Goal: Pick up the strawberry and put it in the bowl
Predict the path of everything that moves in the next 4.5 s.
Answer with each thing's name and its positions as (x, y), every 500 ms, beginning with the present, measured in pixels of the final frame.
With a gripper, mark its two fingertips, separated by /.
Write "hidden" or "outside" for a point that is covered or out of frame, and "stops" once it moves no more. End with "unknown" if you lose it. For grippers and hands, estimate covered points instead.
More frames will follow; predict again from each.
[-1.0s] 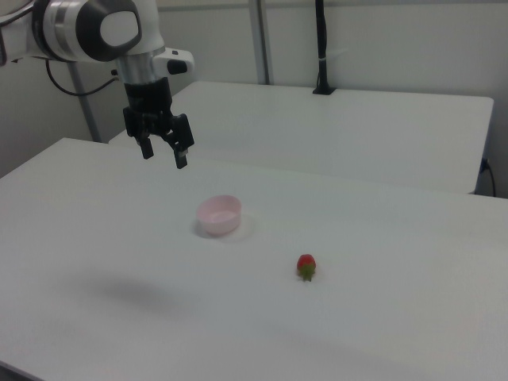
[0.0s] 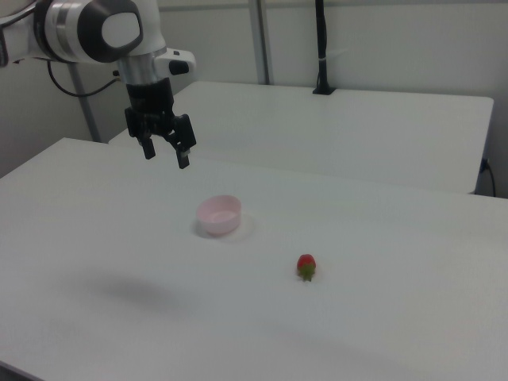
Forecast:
red strawberry: (306, 267) (306, 267) (306, 267) (306, 267) (306, 267) (297, 254) (262, 228) (214, 197) (215, 205) (217, 214)
gripper: (184, 166)/(153, 158) (224, 176)/(188, 170) (281, 211)/(245, 205) (311, 241)/(277, 233) (324, 265)/(294, 258) (319, 258)/(305, 255) (272, 215)/(260, 211) (228, 196)/(218, 191) (224, 189)/(201, 179) (174, 165)/(148, 159)

